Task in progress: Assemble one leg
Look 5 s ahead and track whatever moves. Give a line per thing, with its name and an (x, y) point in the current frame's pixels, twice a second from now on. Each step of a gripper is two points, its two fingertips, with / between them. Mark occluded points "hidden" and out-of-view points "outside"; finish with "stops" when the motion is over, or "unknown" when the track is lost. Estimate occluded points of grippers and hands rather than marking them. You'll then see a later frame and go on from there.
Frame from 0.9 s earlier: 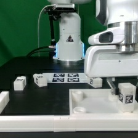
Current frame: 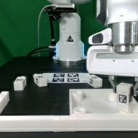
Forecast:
white square tabletop: (103, 104) (102, 103) (101, 103) (101, 103) (101, 103) (99, 102) (101, 102) (103, 103) (103, 103) stops
gripper: (120, 93)/(132, 94) (124, 92)/(131, 95) (118, 92)/outside (113, 92)/outside (114, 92)/(137, 92) (116, 92)/(134, 92) (120, 92)/(131, 92) (120, 91)/(132, 92) (118, 91)/(127, 94) (115, 90)/(136, 94) (109, 91)/(137, 92)

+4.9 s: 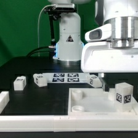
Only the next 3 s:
white table leg with tags: (124, 97) (124, 97) (124, 97) (123, 97) (122, 97) (118, 97) (114, 97)
white square tabletop: (102, 103) (102, 103) (102, 103) (100, 102) (99, 102) (97, 102) (93, 101)
gripper: (110, 91)/(137, 92) (110, 92)/(136, 92) (115, 93)/(134, 93) (119, 93)/(129, 93) (120, 93)/(133, 93) (112, 93)/(123, 94) (105, 92)/(128, 95)

